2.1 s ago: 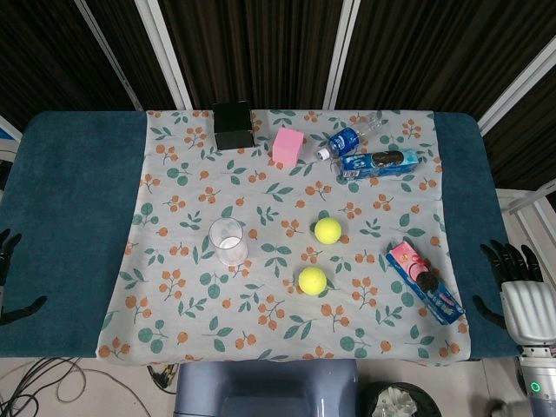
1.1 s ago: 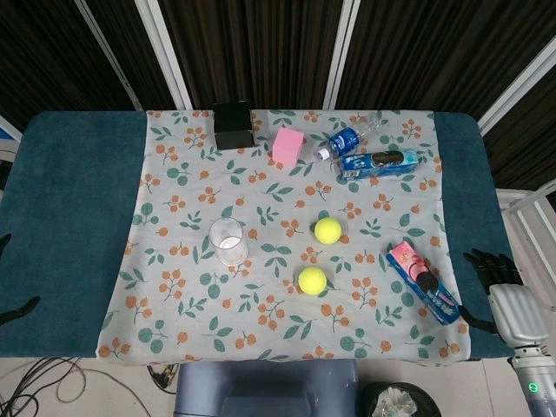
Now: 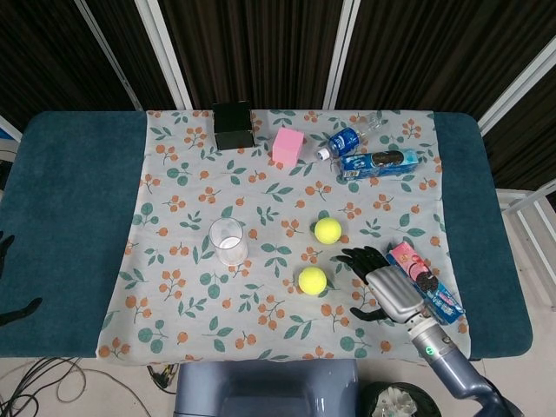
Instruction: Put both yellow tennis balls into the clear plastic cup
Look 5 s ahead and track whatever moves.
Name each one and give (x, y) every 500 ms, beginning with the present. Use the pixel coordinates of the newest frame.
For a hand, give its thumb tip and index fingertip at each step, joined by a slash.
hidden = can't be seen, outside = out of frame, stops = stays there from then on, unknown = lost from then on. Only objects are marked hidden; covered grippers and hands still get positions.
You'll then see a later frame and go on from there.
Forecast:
yellow tennis ball: (312, 281) (312, 281) (312, 281) (313, 281) (317, 277) (323, 251) (306, 208) (260, 220) (234, 230) (226, 235) (230, 245)
left robot hand: (41, 300)/(13, 236) (39, 299)/(10, 235) (37, 298)/(7, 235) (36, 297)/(5, 235) (35, 299)/(5, 236) (35, 300)/(5, 236) (33, 300)/(3, 237) (31, 298)/(0, 236) (28, 296)/(0, 235) stops
right robot hand: (352, 309)/(337, 257) (324, 311)/(309, 262) (310, 307)/(296, 264) (309, 303)/(298, 270) (312, 292)/(304, 266) (316, 267)/(308, 238) (299, 226)/(290, 195) (254, 238)/(244, 208) (229, 247)/(218, 219) (220, 249)/(207, 217) (244, 235)/(233, 195)

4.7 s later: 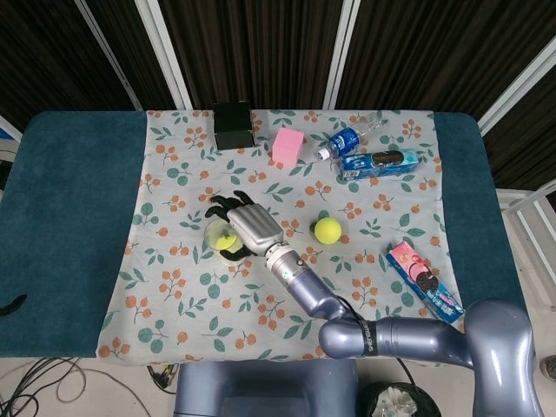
yellow tennis ball: (328, 230) hidden (328, 230) (328, 230) (327, 233) (328, 227) (313, 199) (269, 196) (244, 214) (234, 228) (232, 235)
right robot hand: (221, 252)/(207, 215) (260, 224)/(250, 181) (315, 239)/(309, 200) (327, 249)/(323, 212) (323, 250)/(319, 219) (319, 241)/(317, 216) (304, 214)/(299, 186) (261, 213)/(254, 183) (236, 231)/(228, 202) (228, 245)/(218, 213) (226, 252)/(212, 213)

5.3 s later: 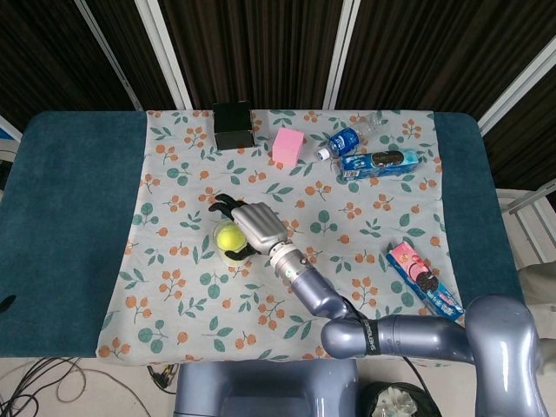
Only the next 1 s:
right robot hand: (226, 253)/(209, 209) (239, 247)/(223, 193) (328, 223)/(321, 165)

